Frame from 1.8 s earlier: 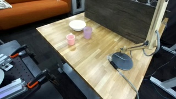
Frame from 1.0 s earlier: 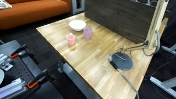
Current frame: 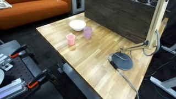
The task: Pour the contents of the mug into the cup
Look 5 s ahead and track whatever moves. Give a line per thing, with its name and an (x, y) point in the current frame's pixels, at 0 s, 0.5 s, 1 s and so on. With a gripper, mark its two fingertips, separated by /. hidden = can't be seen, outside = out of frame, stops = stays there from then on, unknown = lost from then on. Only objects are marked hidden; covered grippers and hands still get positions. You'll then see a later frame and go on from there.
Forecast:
gripper: outside outside outside outside outside outside (62, 10)/(49, 10) (64, 12)/(51, 12) (66, 18)/(54, 16) (73, 28)/(62, 26) (76, 30)/(65, 29)

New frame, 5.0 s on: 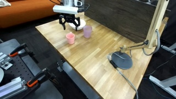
pink mug: (71, 39) (71, 39) (71, 39) (71, 39) (71, 39) (71, 39) (71, 39) (71, 36) (68, 33) (68, 33) (69, 36)
gripper: (76, 30)/(65, 29) (76, 30)/(66, 29) (76, 31)/(66, 31) (78, 33)/(67, 33) (76, 35)/(67, 35) (73, 36)/(70, 36) (73, 37)/(72, 36) (75, 35)/(74, 35) (72, 32)/(71, 31) (72, 32)/(70, 31) (73, 34)/(72, 33)

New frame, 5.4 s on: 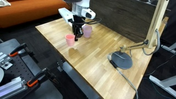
pink mug: (70, 40) (71, 41) (73, 43) (75, 44) (76, 44) (79, 42) (85, 38) (87, 36) (87, 36) (90, 32) (91, 28)
gripper: (76, 41)/(76, 40) (77, 42)/(76, 41) (77, 44)/(77, 42) (82, 49)/(82, 48) (82, 49)/(82, 47) (83, 49)/(84, 47) (92, 43)/(93, 42) (92, 41)/(93, 39) (93, 41)/(93, 40) (96, 35)/(96, 34) (97, 30)/(98, 29)

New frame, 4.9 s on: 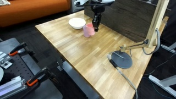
pink mug: (90, 29) (91, 27) (93, 26) (94, 24) (95, 23) (94, 22) (93, 22) (95, 21) (93, 19) (93, 21) (94, 22)
gripper: (97, 32)/(97, 31) (98, 28)/(98, 28) (100, 30)/(100, 30) (103, 26)/(103, 25) (101, 23)/(101, 22) (100, 22)/(100, 21) (100, 22)/(100, 21) (100, 21)/(100, 20) (98, 16)/(98, 16) (98, 21)/(98, 21) (99, 20)/(98, 20)

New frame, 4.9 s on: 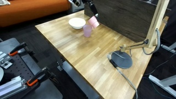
pink mug: (94, 22) (93, 22) (93, 21) (93, 21) (93, 20) (92, 19) (92, 18) (94, 17) (95, 17) stops
gripper: (99, 20)/(99, 20) (98, 20)/(98, 20) (98, 18)/(98, 19) (97, 18)/(97, 19) (97, 17)/(96, 17) (96, 16)/(96, 17) (96, 14)/(96, 15) (98, 13)/(97, 14) (99, 14)/(99, 14) (99, 14)/(99, 15) (100, 14)/(100, 15)

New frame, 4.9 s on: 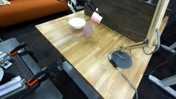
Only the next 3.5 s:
pink mug: (97, 18) (94, 17) (91, 20) (86, 26) (80, 34) (80, 38) (80, 42) (80, 45)
gripper: (100, 14)/(100, 15) (99, 14)/(99, 14) (97, 17)/(96, 17) (92, 25)/(91, 24) (86, 37)/(87, 36) (84, 48)/(85, 46) (85, 48)/(87, 46) (85, 48)/(89, 43)

